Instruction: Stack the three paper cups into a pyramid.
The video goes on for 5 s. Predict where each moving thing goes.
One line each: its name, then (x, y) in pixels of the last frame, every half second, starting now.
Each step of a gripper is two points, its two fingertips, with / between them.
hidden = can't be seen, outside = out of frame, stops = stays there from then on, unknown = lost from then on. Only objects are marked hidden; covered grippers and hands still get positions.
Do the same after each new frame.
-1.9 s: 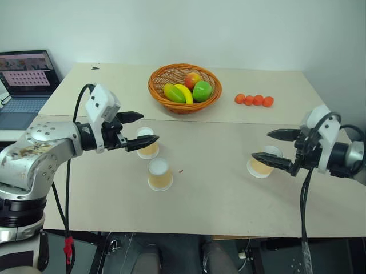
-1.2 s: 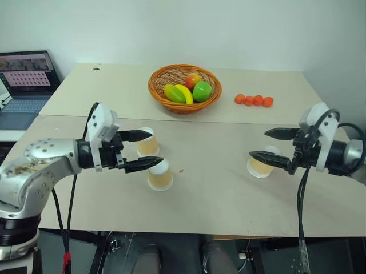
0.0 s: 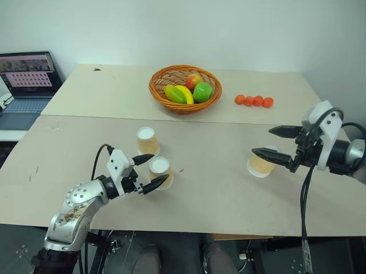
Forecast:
yellow paper cup: (160, 174) (174, 162) (194, 155) (211, 163) (214, 168) stops
left gripper: (154, 155)/(169, 175) (172, 143)/(183, 159) (196, 136)/(204, 150) (215, 144)/(222, 160) (221, 147)/(228, 169) (221, 81)/(237, 109) (153, 97)/(171, 119) (122, 142)/(143, 159) (123, 143)/(145, 156) (131, 132)/(153, 143) (139, 124)/(160, 133)
right gripper: (268, 131)/(251, 150) (274, 133)/(255, 151) (281, 136)/(260, 154) (287, 141)/(263, 158) (288, 142)/(264, 159) (280, 139)/(257, 156) (261, 141)/(245, 160) (248, 142)/(237, 161) (250, 140)/(238, 160) (256, 139)/(243, 159) (261, 137)/(247, 157)

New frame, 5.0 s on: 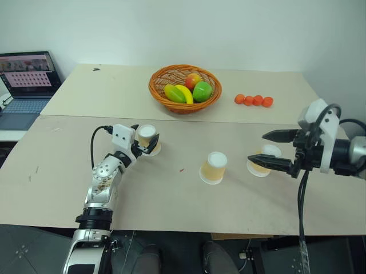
yellow paper cup: (149, 140) (161, 139) (174, 153) (183, 164) (186, 166) (190, 167) (190, 168) (190, 168) (186, 168) stops
left gripper: (139, 124)/(160, 133) (154, 122)/(171, 132) (171, 135)/(184, 148) (183, 145)/(195, 161) (187, 145)/(200, 163) (190, 146)/(205, 165) (193, 127)/(209, 146) (194, 106)/(209, 126) (197, 103)/(208, 128) (200, 110)/(209, 136) (196, 106)/(208, 132)
right gripper: (261, 137)/(247, 157) (264, 138)/(249, 158) (267, 139)/(250, 158) (271, 141)/(252, 159) (275, 141)/(255, 160) (278, 142)/(257, 160) (279, 142)/(258, 160) (298, 141)/(273, 156) (312, 160)/(285, 164) (288, 154)/(264, 158) (273, 148)/(253, 155)

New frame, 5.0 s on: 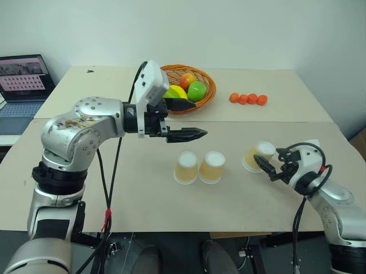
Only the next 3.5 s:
yellow paper cup: (259, 158) (259, 156) (252, 136) (230, 131) (212, 140) (206, 146) (206, 149) (206, 150)
left gripper: (196, 106)/(208, 132) (199, 107)/(211, 134) (179, 126)/(191, 150) (168, 141)/(181, 162) (169, 143)/(182, 164) (171, 141)/(184, 163) stops
right gripper: (273, 148)/(253, 155) (268, 144)/(252, 150) (259, 119)/(243, 133) (235, 110)/(221, 130) (217, 119)/(203, 138) (211, 126)/(197, 144) (210, 127)/(194, 145) (211, 118)/(194, 137)

